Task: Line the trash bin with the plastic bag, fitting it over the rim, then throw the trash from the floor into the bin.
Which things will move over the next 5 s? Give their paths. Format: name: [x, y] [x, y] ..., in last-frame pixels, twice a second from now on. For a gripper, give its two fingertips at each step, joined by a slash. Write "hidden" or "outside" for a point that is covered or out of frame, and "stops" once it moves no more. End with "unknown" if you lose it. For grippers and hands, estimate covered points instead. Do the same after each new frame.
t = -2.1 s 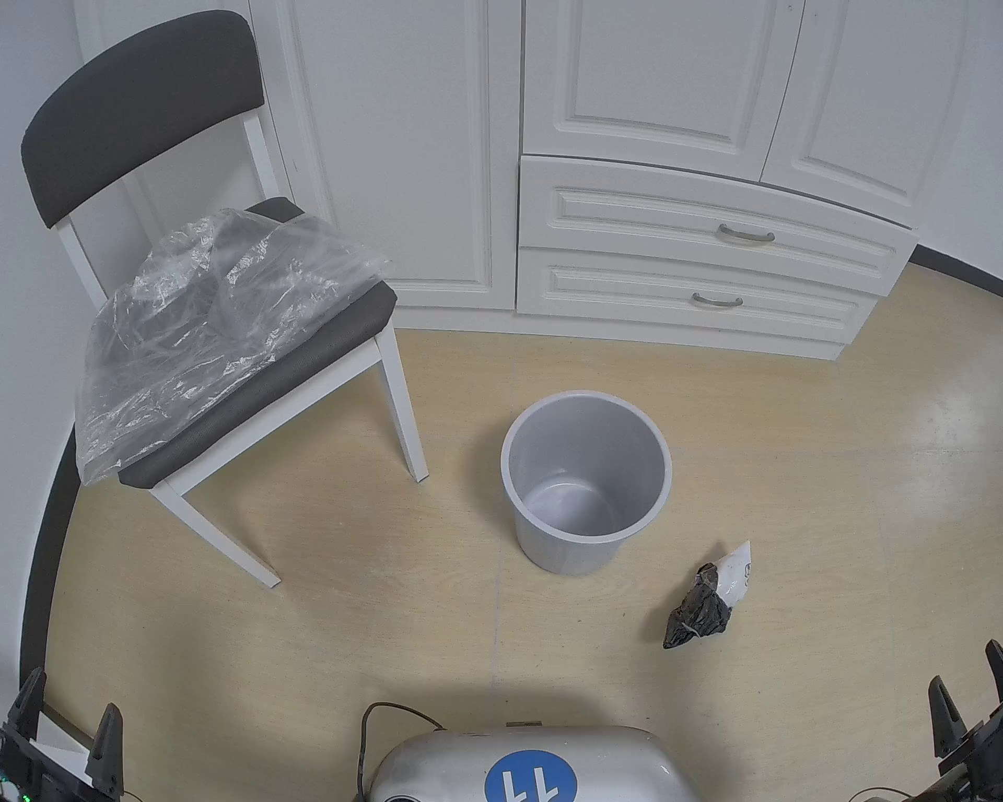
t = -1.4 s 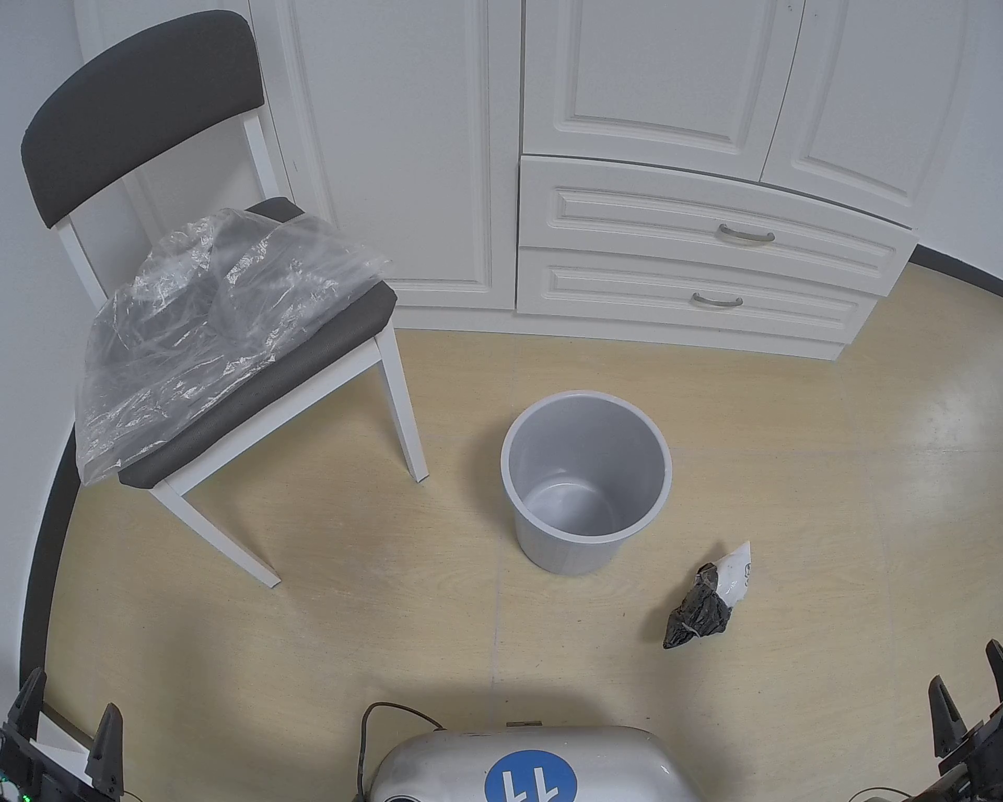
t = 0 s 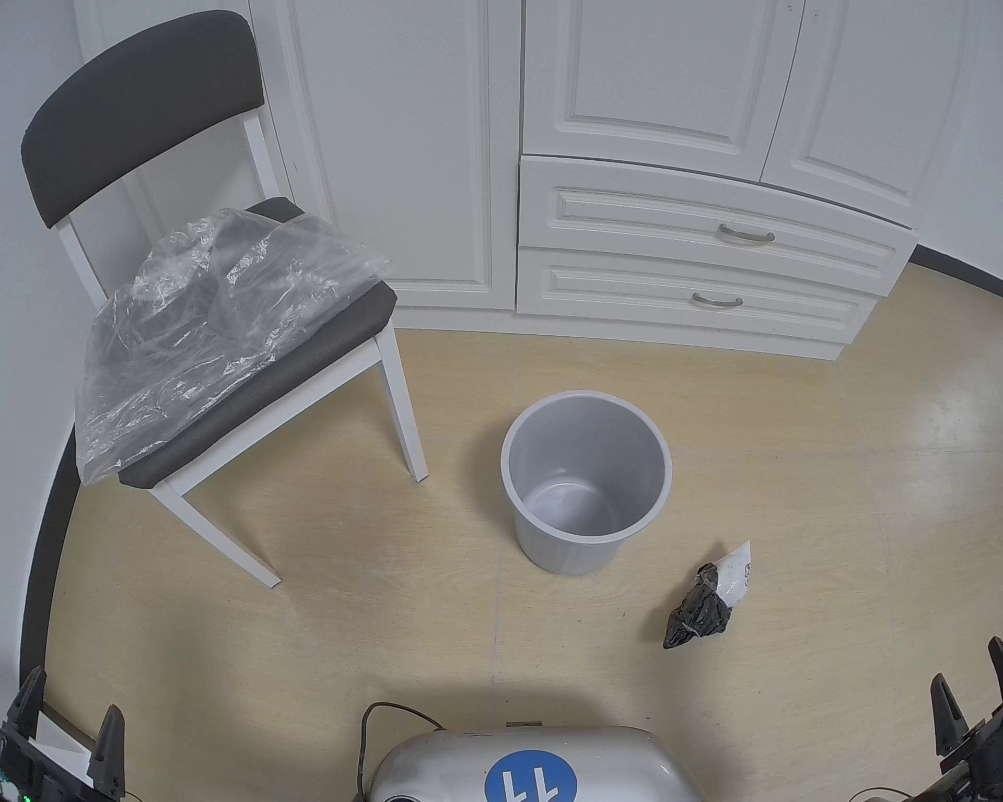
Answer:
robot's left gripper: [44, 672]/[115, 707] outside/[65, 690] outside/[43, 597] [17, 469]/[93, 511] [36, 461]/[103, 490] [32, 442]/[94, 463] [38, 450]/[98, 468] [35, 430]/[95, 434] [41, 440]/[102, 444] [42, 425]/[104, 430] [42, 415]/[105, 424]
robot's right gripper: [939, 677]/[992, 642] [991, 645]/outside [997, 557]/outside [952, 450]/[992, 443] [894, 417]/[946, 427] [867, 401]/[925, 414] [874, 389]/[931, 405] [885, 372]/[939, 392] stops

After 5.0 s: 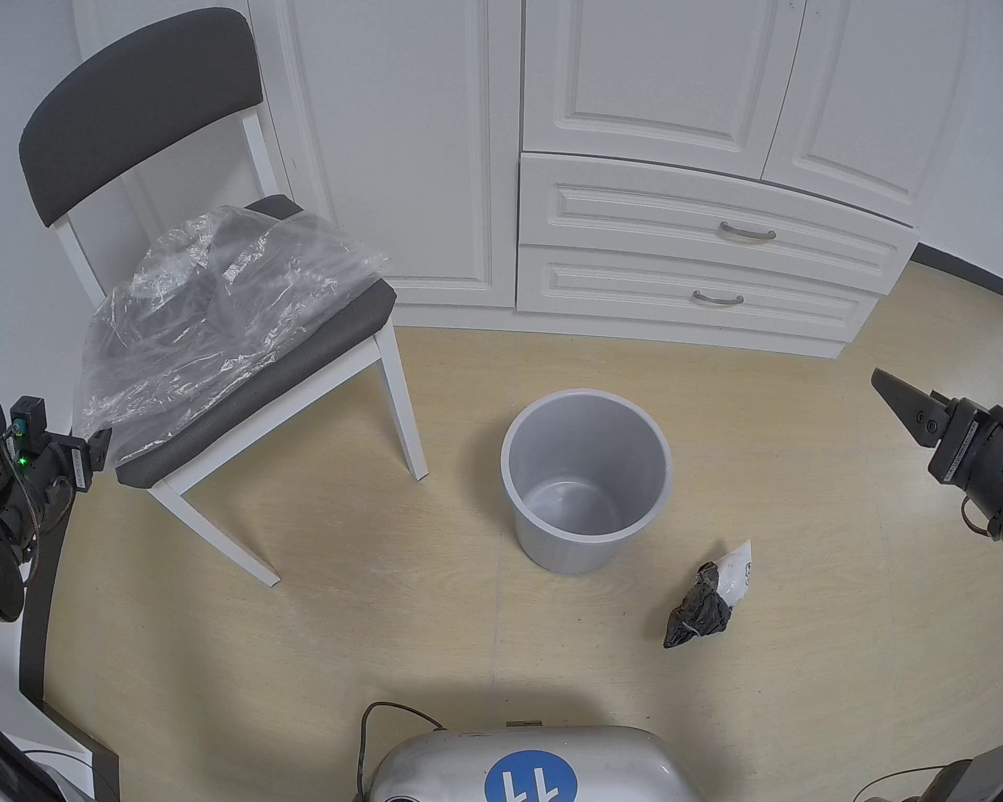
clear plastic bag: [212, 323] [212, 323] [210, 323] [217, 319] [243, 305] [277, 278] [324, 283] [378, 323] [433, 373] [444, 381] [426, 371]
robot's left gripper: [42, 415]/[105, 424] [44, 414]/[107, 424] [79, 423]/[82, 424] [81, 388]/[85, 389] [139, 312]/[143, 312] [181, 227]/[186, 227] [222, 187]/[227, 185] [271, 174]/[276, 172] [285, 156]/[290, 154] [279, 122]/[284, 119] [265, 107]/[270, 103]
robot's right gripper: [879, 375]/[932, 396] [875, 378]/[929, 398] [873, 383]/[927, 402] [861, 397]/[917, 411] [842, 423]/[901, 429] [827, 447]/[889, 447] [815, 473]/[878, 463] [773, 440]/[840, 432] [702, 525]/[784, 498] [670, 548]/[755, 522] [626, 523]/[712, 511]

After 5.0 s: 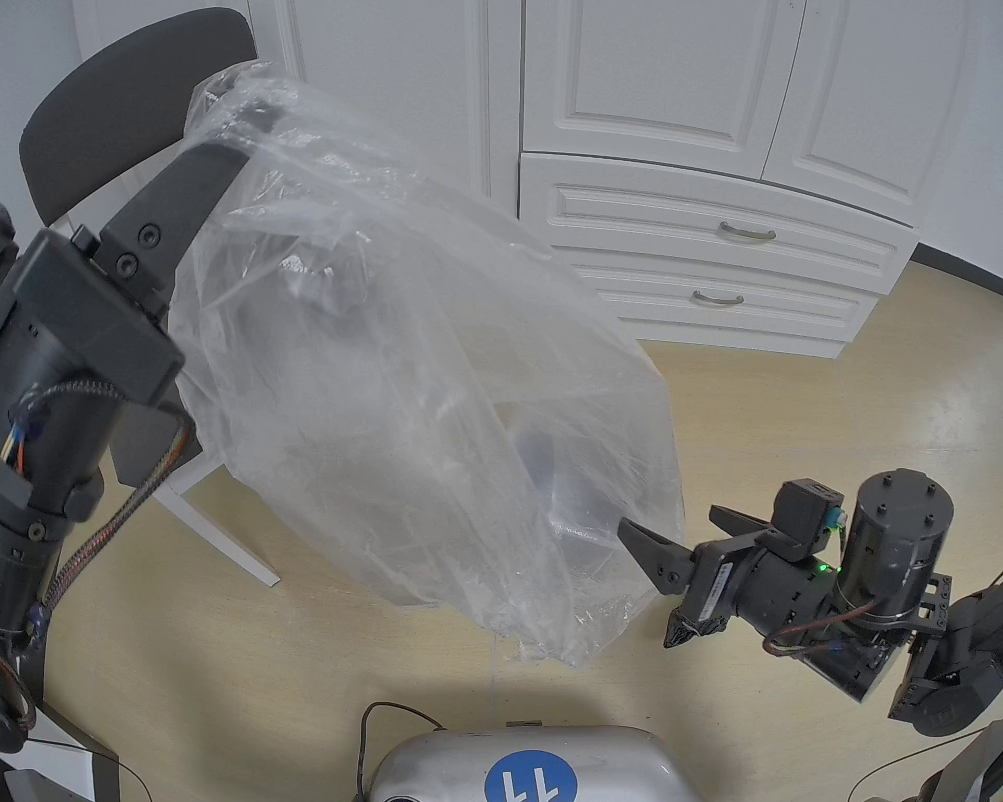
clear plastic bag: [426, 371] [392, 343] [351, 315] [328, 314] [306, 319] [296, 331] [295, 331] [320, 332] [417, 364] [550, 428] [625, 471]
robot's left gripper: [265, 107]/[270, 103] [218, 81]/[222, 76] [142, 42]/[143, 36] [96, 29]/[97, 23] [82, 26]/[83, 21] [82, 30]/[82, 24] [84, 32]/[84, 26] [97, 40]/[97, 35] [262, 189]/[267, 188] [362, 342]/[369, 344] [353, 423]/[360, 426]
robot's right gripper: [626, 523]/[712, 511] [579, 462]/[669, 467] [556, 422]/[641, 444] [549, 424]/[633, 446] [549, 452]/[635, 464] [548, 474]/[637, 478] [544, 472]/[627, 476] [588, 470]/[592, 470] [672, 413]/[676, 413] [797, 369]/[801, 370] [834, 352]/[838, 353]

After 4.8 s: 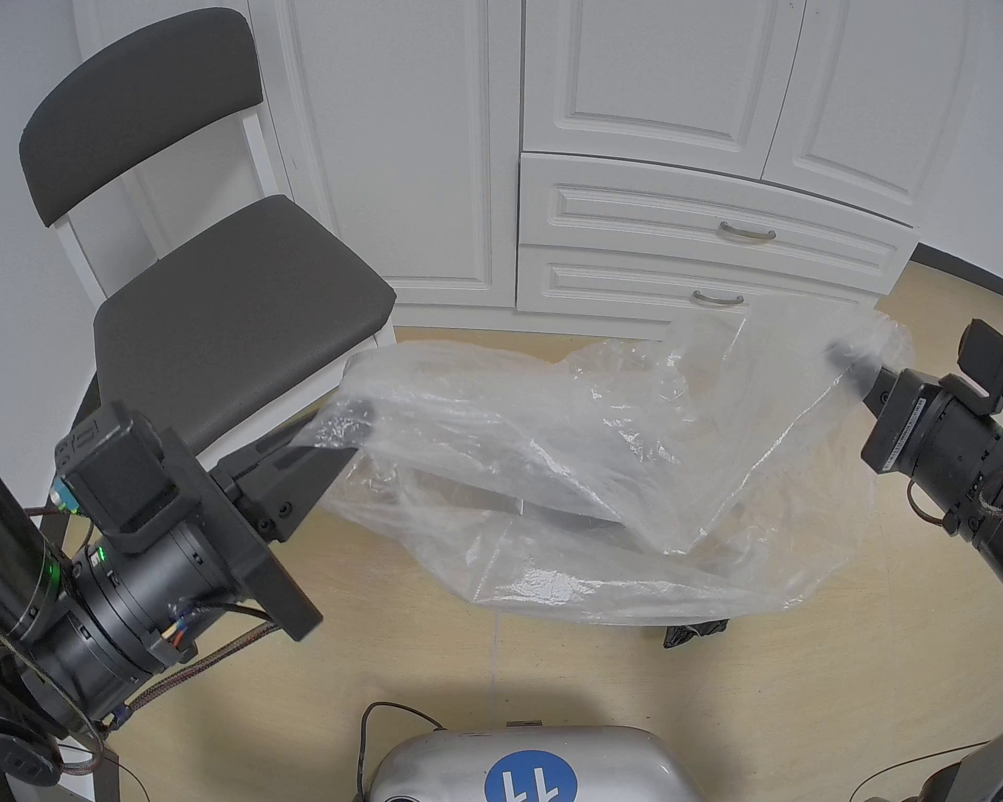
clear plastic bag: [630, 467] [618, 478] [607, 497] [602, 509] [605, 499] [608, 489] [600, 475] [596, 464] [605, 467] [614, 470] [615, 470]
robot's left gripper: [360, 409]/[367, 413] [344, 407]/[350, 410] [360, 402]/[367, 405] [419, 388]/[426, 390] [542, 406]/[550, 409] [574, 403]/[581, 403] [561, 365]/[565, 364] [548, 388]/[552, 386] [573, 391]/[577, 389] [579, 394]/[582, 393] [548, 406]/[551, 404]
robot's right gripper: [832, 348]/[836, 349] [819, 374]/[823, 374] [789, 407]/[793, 406] [749, 439]/[753, 438] [712, 399]/[717, 399] [645, 406]/[650, 406] [648, 389]/[652, 391] [646, 418]/[649, 419] [699, 410]/[702, 412] [704, 408]/[706, 410] [680, 422]/[683, 424]

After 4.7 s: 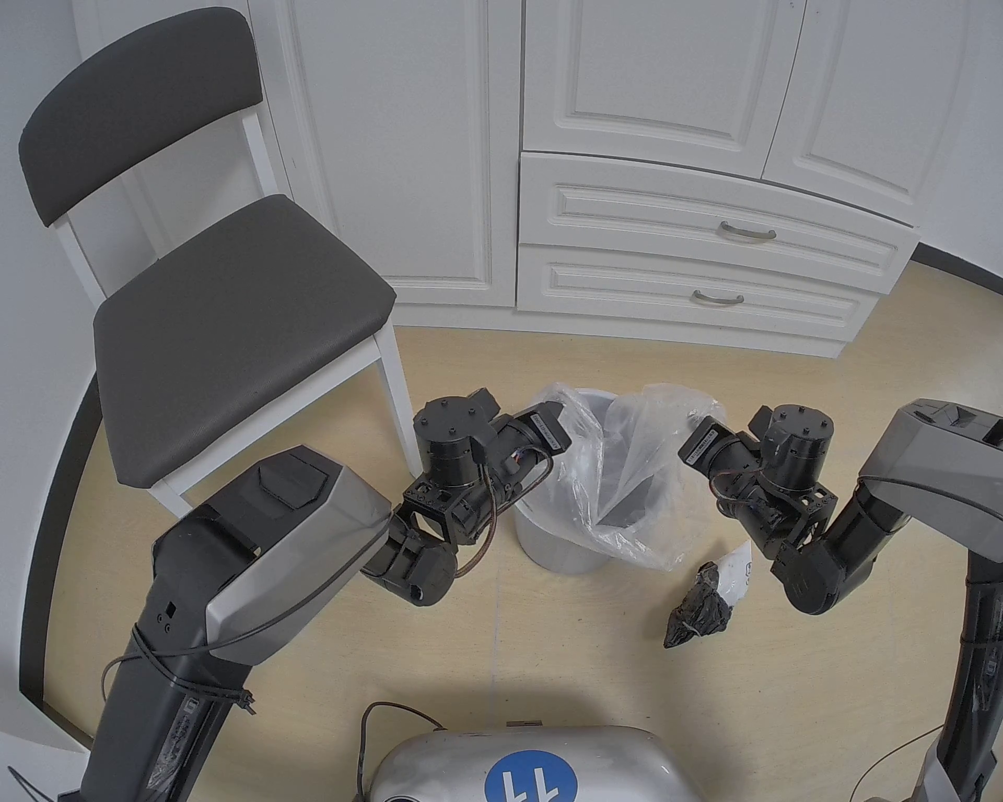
clear plastic bag: [617, 471] [614, 470] [615, 468] [618, 471] [613, 484] [610, 500] [607, 501] [604, 500] [601, 488] [600, 492] [599, 503]
robot's left gripper: [559, 397]/[562, 396] [547, 409]/[549, 408] [557, 409]/[560, 407] [549, 419]/[553, 417] [529, 426]/[533, 425] [490, 447]/[493, 447] [484, 460]/[488, 460] [475, 431]/[479, 431] [480, 405]/[483, 405] [469, 426]/[473, 426] [471, 440]/[475, 440]
robot's right gripper: [691, 418]/[694, 419] [671, 425]/[674, 427] [677, 403]/[680, 405] [678, 410]/[680, 411] [697, 431]/[701, 432] [733, 484]/[737, 483] [742, 507]/[745, 506] [727, 502]/[730, 501] [725, 474]/[729, 473] [732, 497]/[736, 496] [720, 515]/[739, 510]

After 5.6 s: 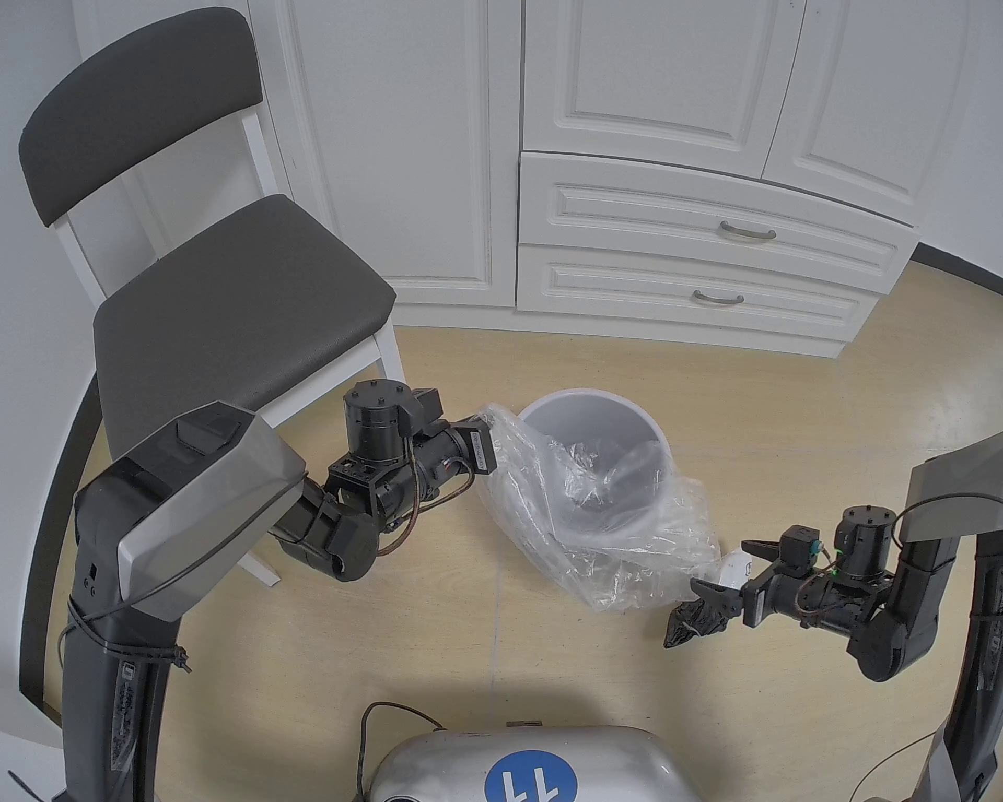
clear plastic bag: [597, 518] [591, 508] [590, 508] [587, 508] [582, 507] [580, 505] [574, 501] [570, 482] [574, 454] [586, 451] [589, 456]
robot's left gripper: [487, 417]/[491, 417] [481, 395]/[484, 394] [487, 392]/[491, 392] [480, 389]/[484, 389] [475, 386]/[478, 385] [439, 396]/[501, 389] [426, 402]/[490, 400] [421, 416]/[486, 421] [433, 408]/[495, 419] stops
robot's right gripper: [695, 583]/[744, 547] [729, 569]/[776, 530] [634, 548]/[709, 511] [555, 559]/[614, 489] [577, 538]/[629, 475] [564, 525]/[617, 466] [585, 474]/[590, 469] [608, 391]/[611, 389] [645, 361]/[649, 360] [670, 376]/[673, 375] [671, 407]/[674, 406]

